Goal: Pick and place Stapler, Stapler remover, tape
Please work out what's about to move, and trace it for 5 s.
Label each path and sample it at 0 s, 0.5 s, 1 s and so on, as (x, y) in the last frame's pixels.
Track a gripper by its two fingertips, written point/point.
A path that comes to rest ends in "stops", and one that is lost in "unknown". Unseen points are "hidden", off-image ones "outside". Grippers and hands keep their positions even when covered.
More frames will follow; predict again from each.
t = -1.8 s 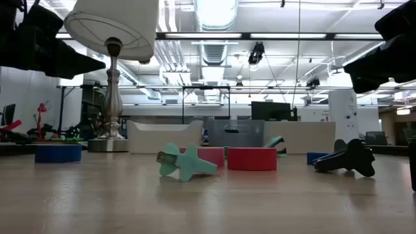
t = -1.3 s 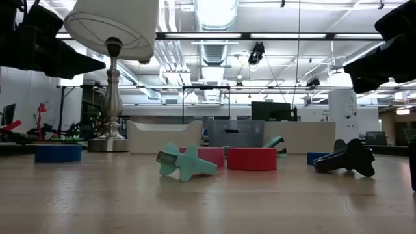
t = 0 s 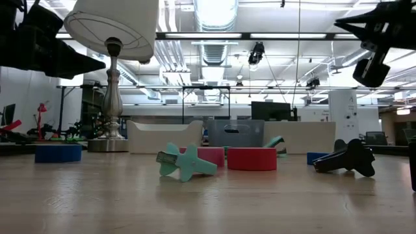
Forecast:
green tape roll: hidden hidden hidden hidden hidden hidden hidden (372, 93) (304, 80) (295, 106) hidden
robot's right gripper: (334, 24)/(334, 24) outside outside outside outside outside outside (397, 116)/(394, 118) (290, 83)/(292, 85) (298, 113)/(301, 114) (308, 131)/(311, 132)

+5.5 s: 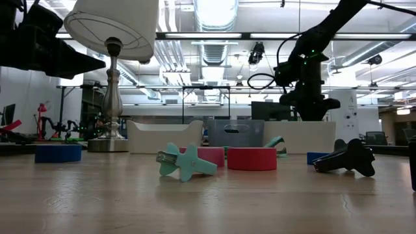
red tape roll: (252, 159) (252, 159) (252, 159) (252, 159) (252, 159) (252, 159) (253, 158) (260, 156) (261, 133) (267, 97) (278, 88)
robot's right gripper: (309, 133)/(314, 133) (309, 132)/(315, 133) (292, 111)/(297, 112) (266, 95)/(269, 97) (237, 75)/(241, 81) (240, 109)/(243, 116) (259, 150)/(258, 153) (261, 159)/(260, 160) (260, 148)/(259, 149) (264, 91)/(265, 92) (289, 103)/(291, 103)

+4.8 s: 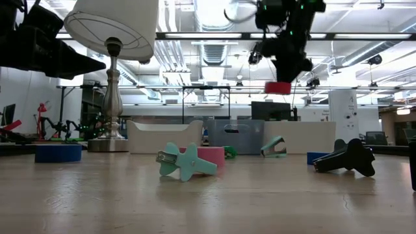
robot's right gripper: (282, 94)/(283, 94) (302, 116)/(304, 116) (308, 130)/(310, 129) (310, 134)/(311, 133) (310, 131)/(313, 129) (283, 101)/(288, 104) (239, 77)/(242, 84) (210, 88)/(214, 99) (202, 109)/(205, 120) (198, 129)/(203, 135) (204, 152)/(209, 155)

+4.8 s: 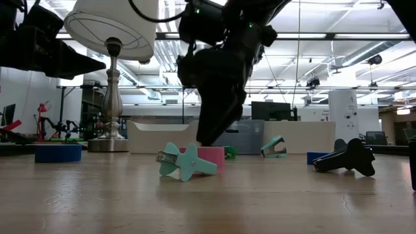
pink tape roll: (202, 157) (200, 137) (199, 117) (225, 95) (262, 103) hidden hidden hidden hidden hidden hidden
robot's left gripper: (101, 68)/(101, 68) (101, 68)/(101, 68) (101, 68)/(101, 68) (101, 69)/(101, 68) (101, 69)/(101, 69) (101, 69)/(101, 69) (101, 69)/(101, 69) (102, 68)/(102, 68) (104, 39)/(103, 37) (104, 37)/(103, 34) (104, 34)/(103, 28)
robot's right gripper: (202, 143)/(207, 148) (206, 154)/(209, 156) (206, 137)/(207, 138) (224, 87)/(225, 87) (267, 102)/(269, 102) (293, 124)/(295, 123) (285, 128)/(286, 128) (281, 129)/(283, 128) (283, 137)/(286, 136) (281, 137)/(285, 137) (263, 119)/(271, 119)

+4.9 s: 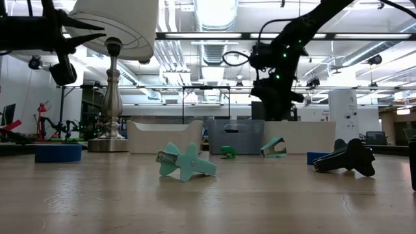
blue tape roll: (58, 153) (58, 153) (58, 153) (58, 153) (58, 153) (64, 150) (73, 143) (113, 67) (148, 1) hidden hidden
robot's left gripper: (104, 35)/(103, 31) (104, 29)/(101, 9) (79, 60)/(86, 43) (68, 89)/(79, 82) (56, 125)/(68, 121) (53, 146)/(62, 143) (77, 139)/(79, 138) (136, 47)/(138, 43) outside outside outside
robot's right gripper: (268, 124)/(275, 124) (241, 93)/(249, 96) (222, 64)/(230, 70) (218, 56)/(226, 63) (217, 55)/(225, 63) (216, 54)/(224, 62) (210, 47)/(217, 56) outside outside outside outside

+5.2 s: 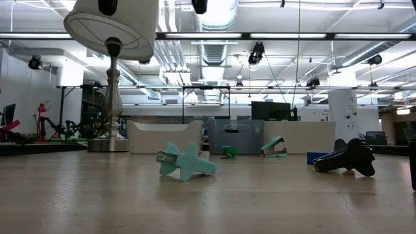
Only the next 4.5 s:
blue tape roll: hidden hidden hidden (206, 33) (259, 90) (276, 112) hidden hidden hidden hidden
robot's right gripper: outside outside outside (201, 34)/(202, 37) (256, 84)/(257, 85) (276, 115)/(278, 116) (279, 132)/(281, 132) (280, 134)/(282, 134) (279, 133)/(284, 134) (270, 112)/(280, 114)

